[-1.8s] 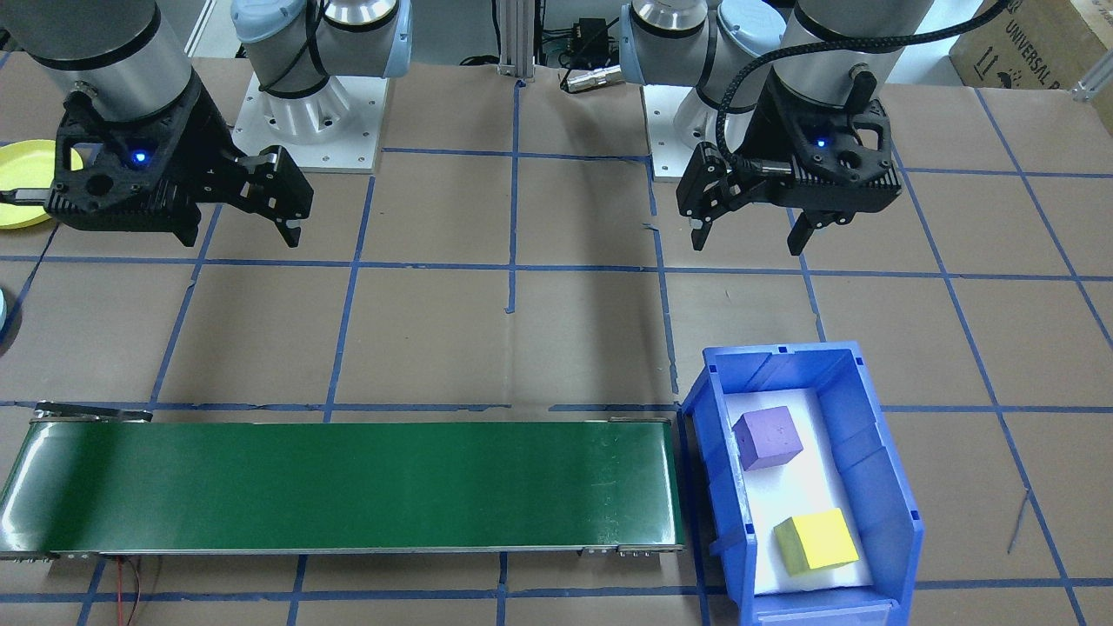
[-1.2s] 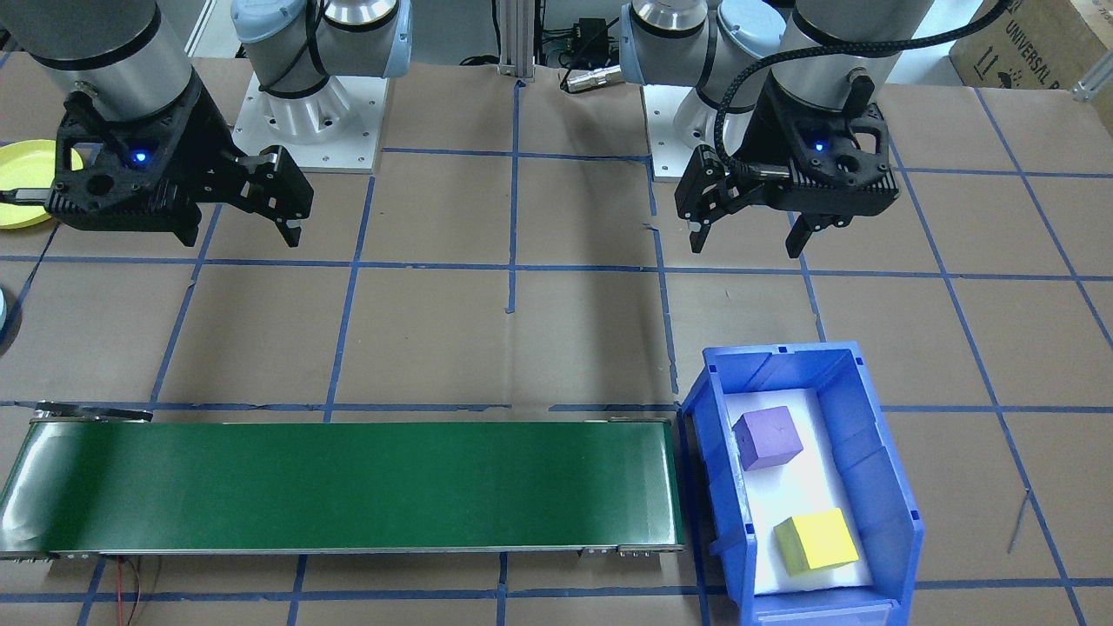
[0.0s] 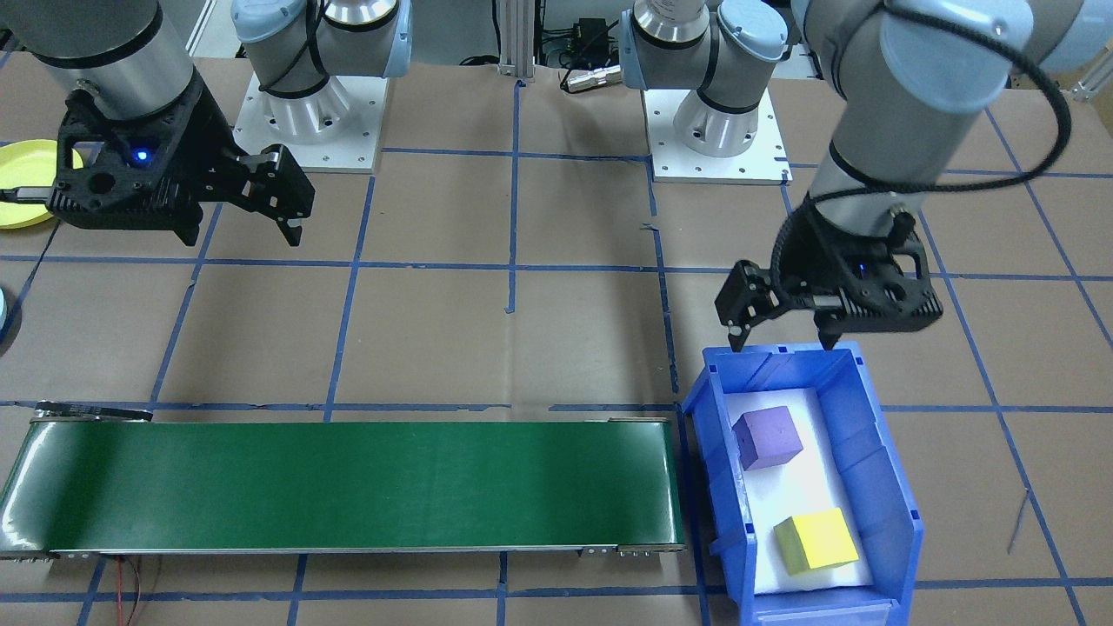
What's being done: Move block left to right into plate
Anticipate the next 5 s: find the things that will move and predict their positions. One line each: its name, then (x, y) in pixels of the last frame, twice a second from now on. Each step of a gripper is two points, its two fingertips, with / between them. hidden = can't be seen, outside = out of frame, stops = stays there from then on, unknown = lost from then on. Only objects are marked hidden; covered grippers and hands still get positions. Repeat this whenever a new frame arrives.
yellow block: (816, 541) (816, 541) (816, 541) (816, 537) (815, 528) (813, 520) (810, 512) (804, 499) (799, 496) (793, 495) (780, 493)
right gripper: (736, 349)/(828, 349) (805, 495)/(871, 508) (821, 571)/(874, 576) (796, 582)/(842, 568) (776, 568)/(817, 547) (773, 551)/(815, 533) (771, 535)/(814, 519) (758, 513)/(805, 492) (753, 501)/(809, 495) (748, 491)/(815, 502) (737, 481)/(813, 507)

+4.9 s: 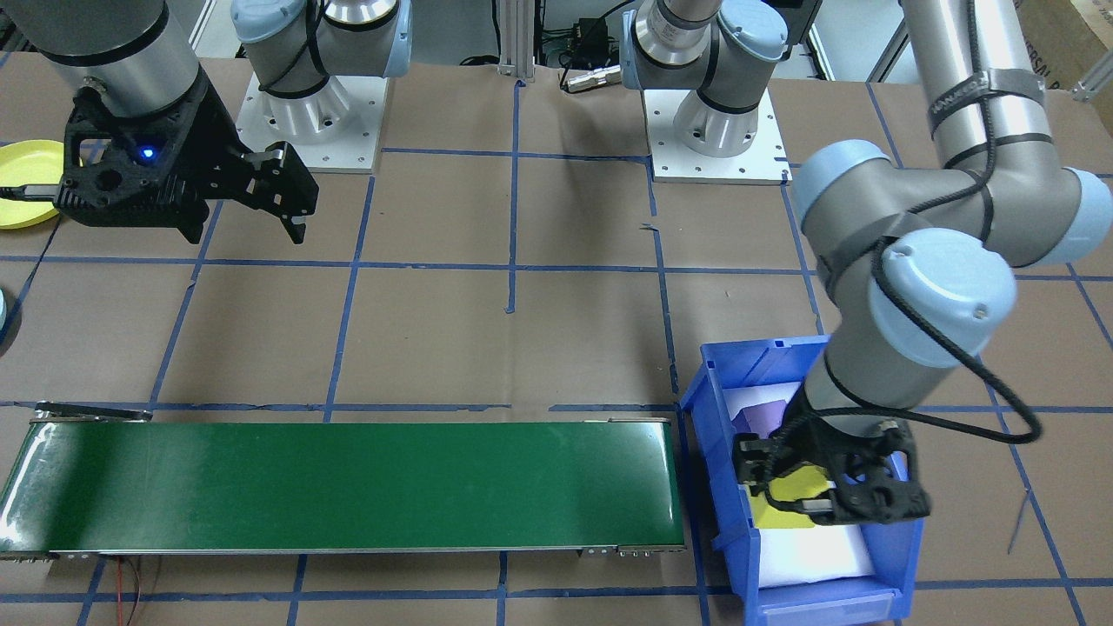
yellow block: (788, 494) (722, 489) (656, 484) (599, 479) (566, 477) (537, 476) (507, 477) (477, 478) (454, 478) (431, 478) (404, 478)
left gripper: (299, 243)/(195, 243) (300, 243)/(196, 243) (300, 243)/(197, 243) (301, 243)/(198, 243) (301, 243)/(198, 243) (301, 243)/(198, 243) (301, 243)/(198, 243) (301, 243)/(198, 243) (265, 277)/(164, 276) (223, 316)/(124, 314) (184, 366)/(101, 361)
right gripper: (744, 482)/(821, 508) (683, 475)/(755, 501) (621, 469)/(689, 494) (611, 463)/(675, 486) (752, 459)/(815, 474) (760, 462)/(809, 453) (755, 465)/(795, 444) (750, 467)/(784, 439) (747, 465)/(780, 435) (744, 461)/(777, 430) (726, 463)/(767, 439)

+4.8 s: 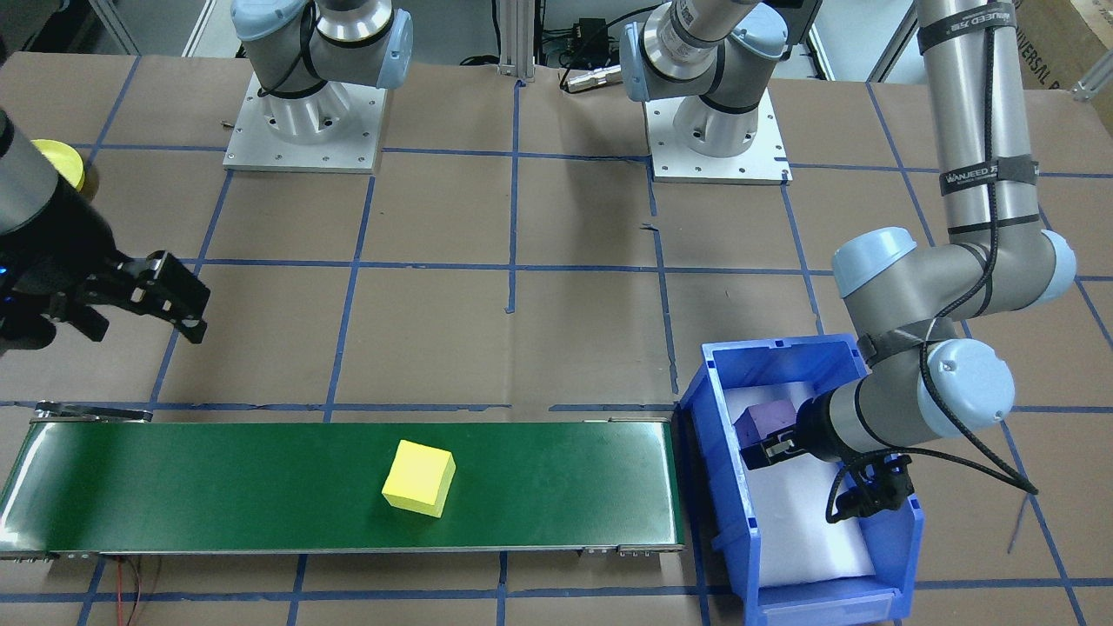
yellow block: (417, 478) (383, 478) (349, 478) (322, 478) (296, 478) (268, 478) (239, 478) (211, 478) (186, 478) (163, 478) (131, 479)
purple block: (767, 431) (736, 448) (705, 465) (674, 470) (642, 475) (614, 476) (588, 476) (562, 476) (536, 477) (511, 478) (478, 478)
left gripper: (198, 339)/(99, 337) (162, 407)/(104, 397) (129, 471)/(108, 453) (130, 487)/(111, 466) (132, 503)/(114, 478) (135, 508)/(117, 482) (139, 505)/(122, 479) (144, 503)/(126, 477) (151, 505)/(133, 478) (159, 507)/(140, 479) (152, 500)/(136, 473)
right gripper: (743, 459)/(776, 428) (700, 469)/(754, 457) (659, 478)/(731, 484) (630, 477)/(700, 487) (602, 477)/(669, 491) (612, 428)/(684, 441) (647, 349)/(728, 357) (682, 270)/(771, 272) (692, 245)/(782, 247) (697, 228)/(788, 230) (689, 214)/(781, 220)

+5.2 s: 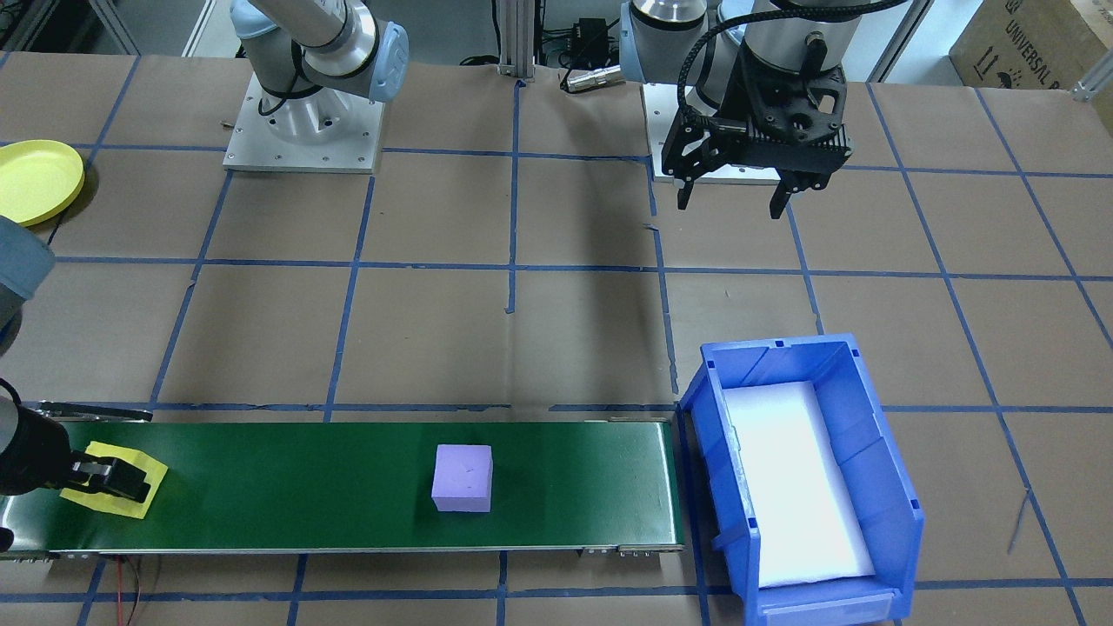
yellow block: (115, 480) (56, 433) (2, 381) (1, 268) (1, 188) (5, 165) (13, 171) (22, 177) stops
purple block: (463, 478) (434, 478) (405, 478) (383, 478) (355, 478) (322, 478) (291, 478) (261, 478) (232, 478) (206, 478) (180, 478)
left gripper: (146, 496)/(132, 468) outside outside outside outside outside outside outside (74, 439)/(60, 416) (112, 470)/(97, 444) (149, 501)/(133, 472)

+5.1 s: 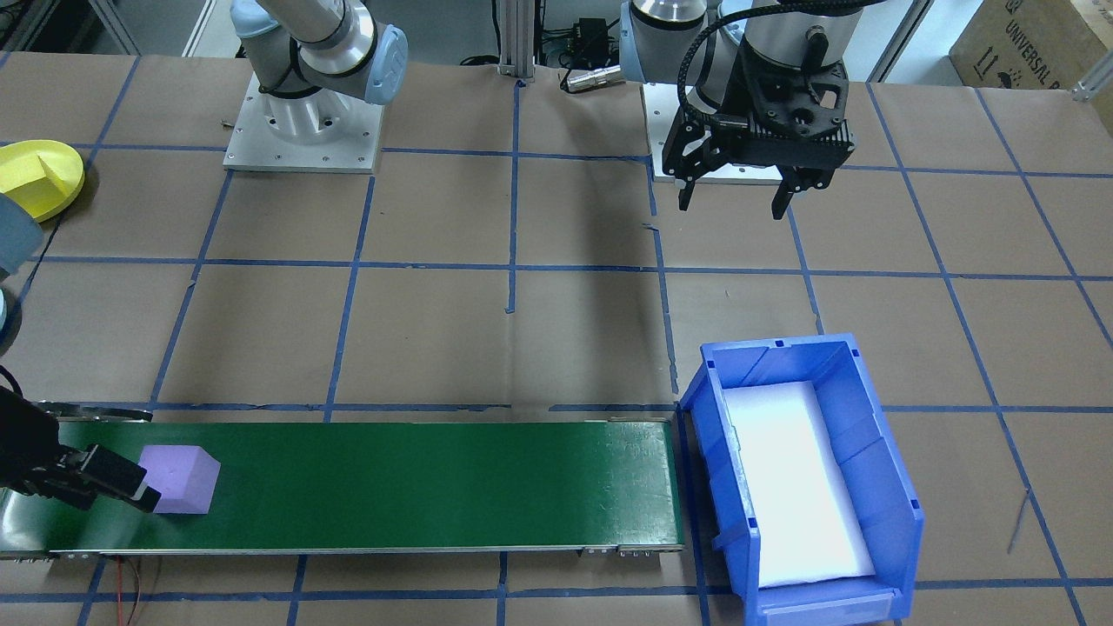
purple block: (176, 478) (141, 478) (89, 457) (27, 422) hidden hidden hidden hidden hidden hidden hidden
left gripper: (155, 506)/(139, 476) (157, 501)/(143, 470) (115, 475)/(109, 443) (46, 437)/(51, 404) outside outside outside outside outside (138, 305)/(51, 304) (223, 289)/(125, 293)

